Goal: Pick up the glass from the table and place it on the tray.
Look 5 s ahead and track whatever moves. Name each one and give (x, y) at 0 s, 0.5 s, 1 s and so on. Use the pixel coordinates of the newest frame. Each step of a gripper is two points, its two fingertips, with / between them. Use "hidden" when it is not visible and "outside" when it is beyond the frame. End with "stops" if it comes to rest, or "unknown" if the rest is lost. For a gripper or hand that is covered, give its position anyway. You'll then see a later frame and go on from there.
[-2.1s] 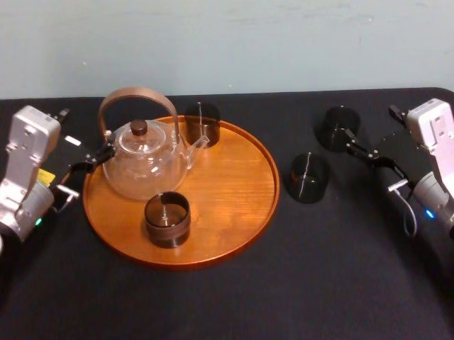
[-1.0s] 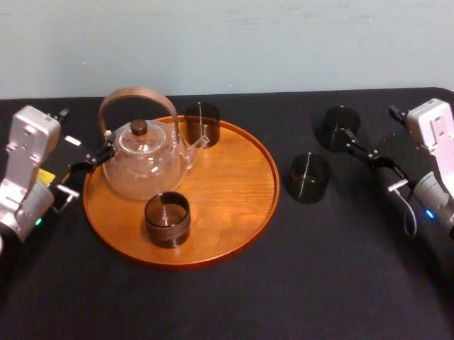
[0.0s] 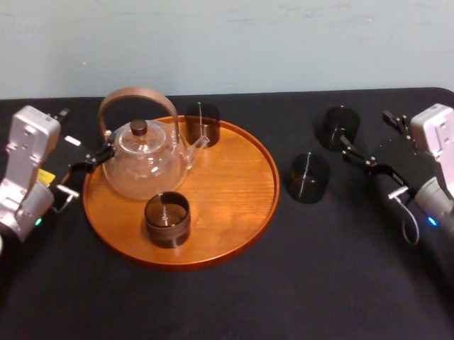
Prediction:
robot's right gripper: (345, 141)/(385, 119) (344, 160)/(383, 139) (320, 187)/(356, 165) (315, 195)/(349, 174) (309, 194)/(342, 174) (302, 187)/(334, 166) (292, 185)/(323, 165) (284, 183)/(314, 162) stops

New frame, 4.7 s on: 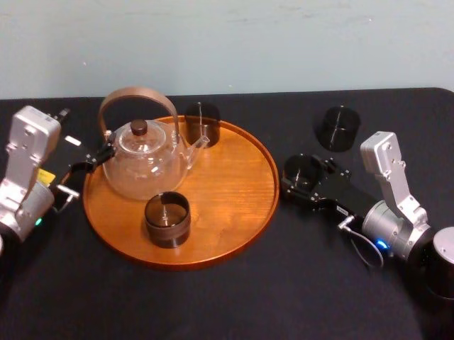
smoky glass cup: (302, 179) (302, 179) (303, 174) (300, 162) (284, 160) (258, 173) (236, 185) (230, 193) (228, 196) (221, 200) (217, 205)
robot's right gripper: (285, 182)/(313, 163) (285, 182)/(313, 163) (286, 177)/(314, 157) (283, 167)/(311, 144) (266, 166)/(293, 141) (237, 176)/(264, 150) (217, 194)/(242, 166) (213, 200)/(238, 172) (210, 203)/(235, 176) (203, 208)/(227, 180) (200, 212)/(224, 184)

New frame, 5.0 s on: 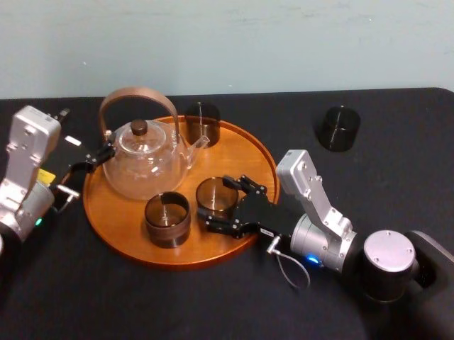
robot's right gripper: (200, 212)/(224, 184) (199, 215)/(223, 187) (200, 215)/(223, 187) (199, 216)/(225, 186) (201, 216)/(227, 185) (215, 222)/(241, 192) (232, 226)/(259, 195) (287, 199)/(318, 174) (329, 176)/(363, 157) (350, 159)/(384, 145) (349, 144)/(382, 131)

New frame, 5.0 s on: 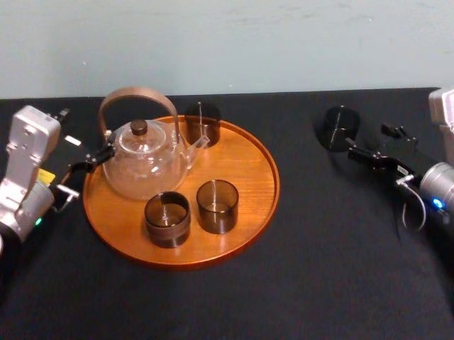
smoky glass cup: (340, 129) (340, 129) (340, 129) (339, 128) (339, 128) (339, 128) (339, 128) (339, 128) (338, 128) (335, 125) (327, 119)
robot's right gripper: (349, 144)/(382, 131) (342, 138)/(375, 125) (333, 133)/(365, 120) (323, 127)/(354, 113) (321, 124)/(352, 110) (322, 124)/(353, 110) (322, 125)/(353, 111) (323, 124)/(351, 111) (323, 124)/(351, 111) (324, 124)/(352, 111) (314, 116)/(342, 100)

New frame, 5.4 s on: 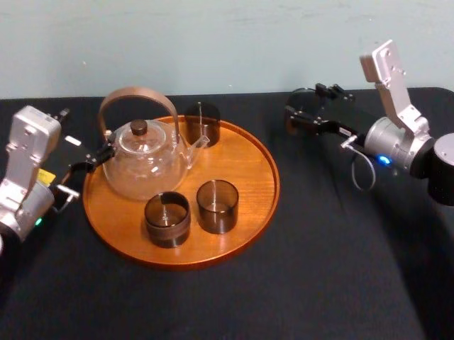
smoky glass cup: (304, 113) (266, 116) (246, 125) (241, 136) (239, 145) (238, 150) (238, 152) (238, 152) stops
robot's right gripper: (290, 111)/(318, 93) (250, 114)/(276, 93) (229, 125)/(254, 103) (225, 137)/(250, 115) (225, 144)/(249, 122) (223, 150)/(247, 128) (223, 153)/(247, 131) (223, 153)/(247, 131) (223, 153)/(249, 130) (234, 153)/(260, 128) (269, 143)/(299, 117)

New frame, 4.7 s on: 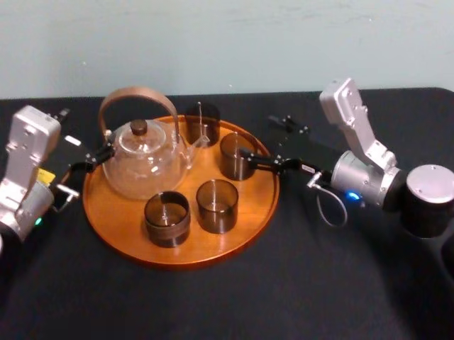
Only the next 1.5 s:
robot's right gripper: (242, 152)/(270, 125) (290, 136)/(322, 112) (317, 132)/(351, 113) (316, 132)/(349, 113)

